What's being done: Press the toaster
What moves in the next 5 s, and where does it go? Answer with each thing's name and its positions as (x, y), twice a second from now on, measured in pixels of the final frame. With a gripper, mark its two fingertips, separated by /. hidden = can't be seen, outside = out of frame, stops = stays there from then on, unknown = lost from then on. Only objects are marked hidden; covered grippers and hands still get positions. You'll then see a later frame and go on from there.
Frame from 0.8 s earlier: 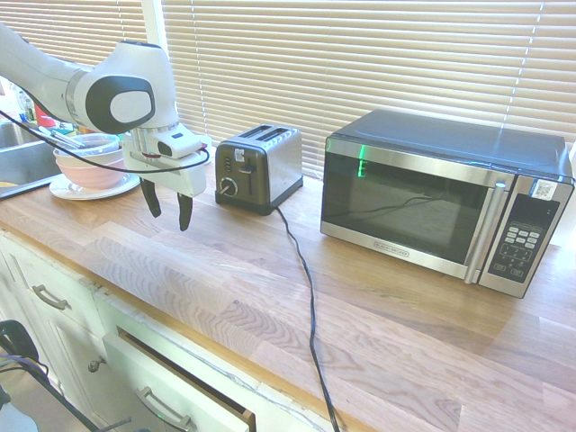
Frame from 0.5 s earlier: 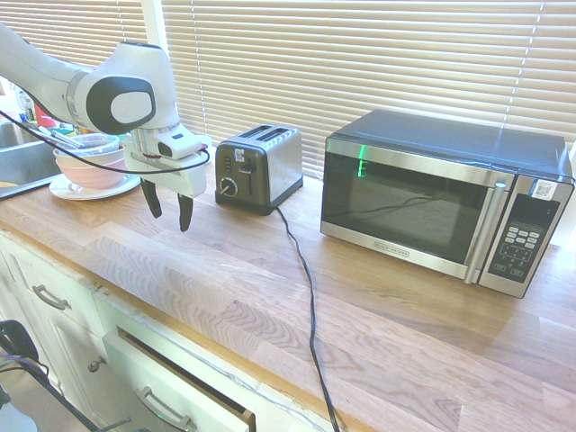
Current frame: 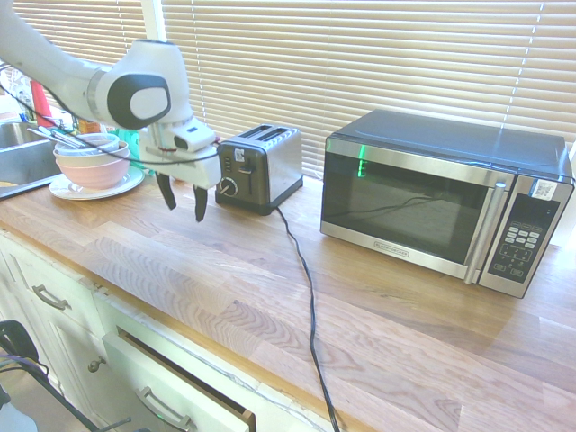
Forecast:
gripper: (201, 217)/(174, 206) (237, 168)/(208, 161) (259, 162)/(229, 156) (255, 149)/(226, 145) (261, 152)/(232, 147) (257, 151)/(240, 148) (253, 154)/(247, 153) (249, 158)/(249, 158) (249, 165)/(249, 165) (243, 170)/(243, 170) (244, 171)/(244, 171)

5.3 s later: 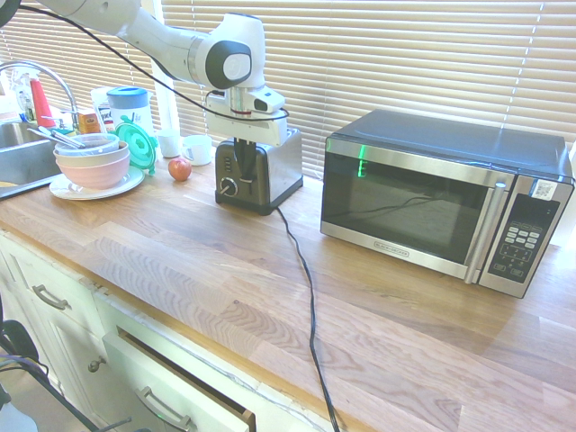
gripper: (247, 171)/(247, 171) (248, 174)/(248, 174) (251, 183)/(251, 183) (250, 183)/(250, 183) (250, 173)/(250, 173) (239, 171)/(239, 171) (204, 200)/(204, 200) (175, 214)/(175, 214) (172, 217)/(171, 217) (172, 217)/(157, 214) (177, 219)/(149, 212)

